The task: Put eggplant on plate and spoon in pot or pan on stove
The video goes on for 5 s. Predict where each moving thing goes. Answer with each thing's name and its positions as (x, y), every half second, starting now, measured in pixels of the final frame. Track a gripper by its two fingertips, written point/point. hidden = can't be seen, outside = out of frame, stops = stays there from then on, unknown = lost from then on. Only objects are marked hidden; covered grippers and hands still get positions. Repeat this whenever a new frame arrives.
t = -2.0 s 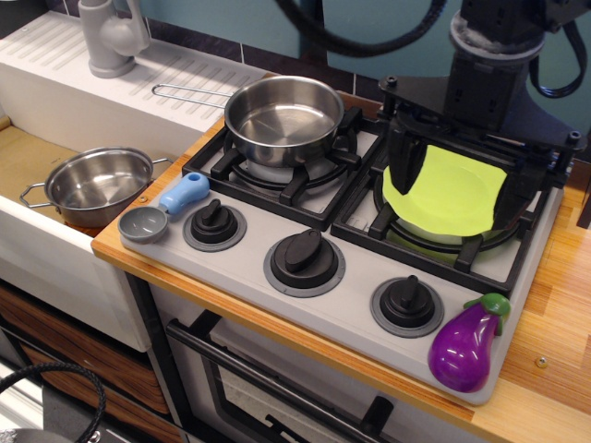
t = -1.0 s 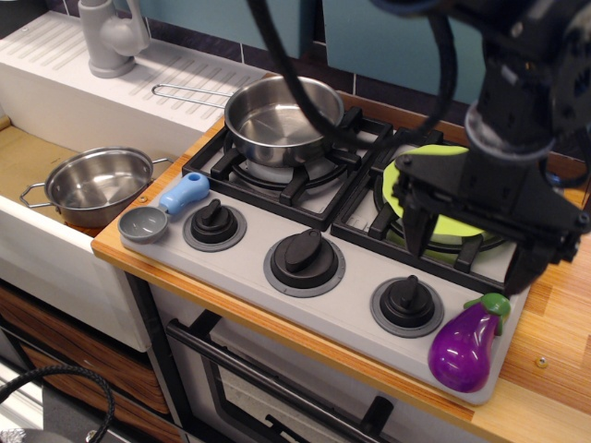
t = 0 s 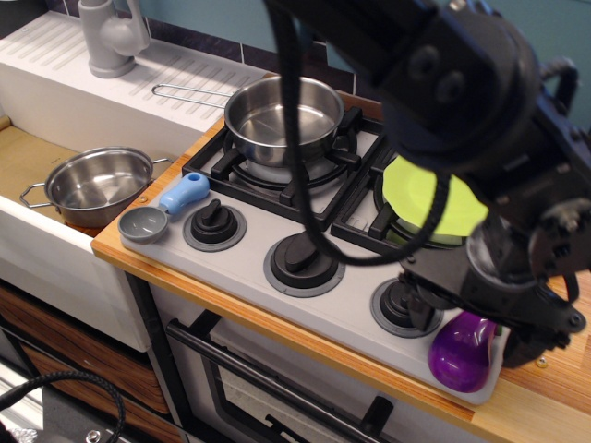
purple toy eggplant: (467, 344) (470, 347) (473, 350) (476, 362) (477, 379) (492, 354) (507, 278) (478, 180) (457, 153) (451, 174) (457, 171)
black robot gripper: (420, 329)/(510, 365) (430, 331)/(509, 362) (440, 333)/(509, 359) (445, 343)/(510, 367) (446, 358)/(513, 384) (458, 333)/(528, 362) (471, 261)/(545, 286) (451, 167)/(509, 188) (435, 142)/(486, 162) (420, 138)/(486, 162) (425, 147)/(503, 176)

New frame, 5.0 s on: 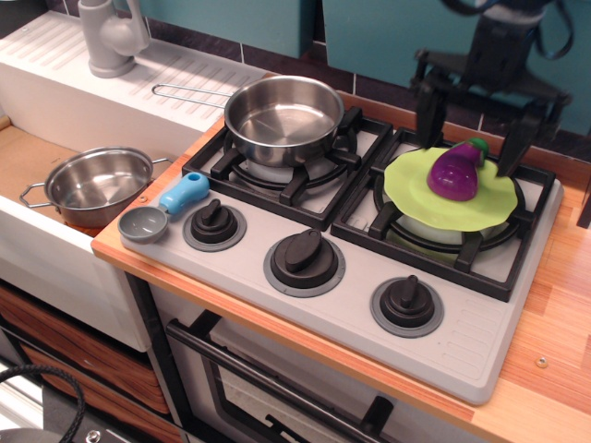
black robot gripper: (425, 147)/(503, 176) (387, 85)/(469, 108) (383, 79)/(461, 103) (302, 37)/(374, 72) (228, 33)/(290, 75) (162, 69)/(223, 107) (139, 131)/(199, 167) (143, 167)/(198, 197) (139, 177)/(194, 205) (136, 186)/(190, 213) (145, 191)/(189, 212)

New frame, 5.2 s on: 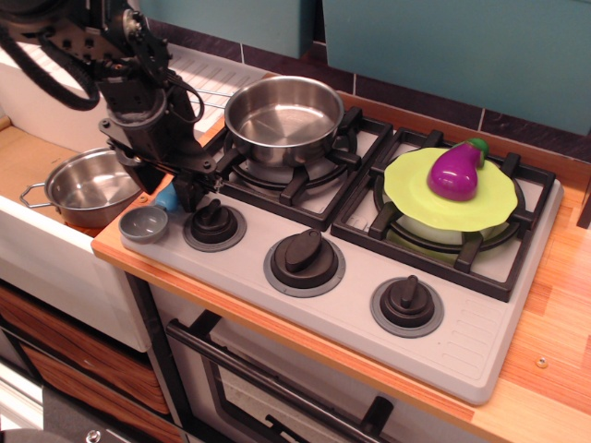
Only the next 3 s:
gray spoon with blue handle: (161, 207) (164, 202) (202, 150) (240, 97) (277, 45) (288, 73) (286, 107)
black robot gripper: (150, 193)/(189, 211) (162, 192)/(193, 207) (198, 140)/(230, 156) (233, 89)/(268, 106) (269, 38)/(305, 55) (282, 68)/(315, 83) (276, 89)/(320, 107)

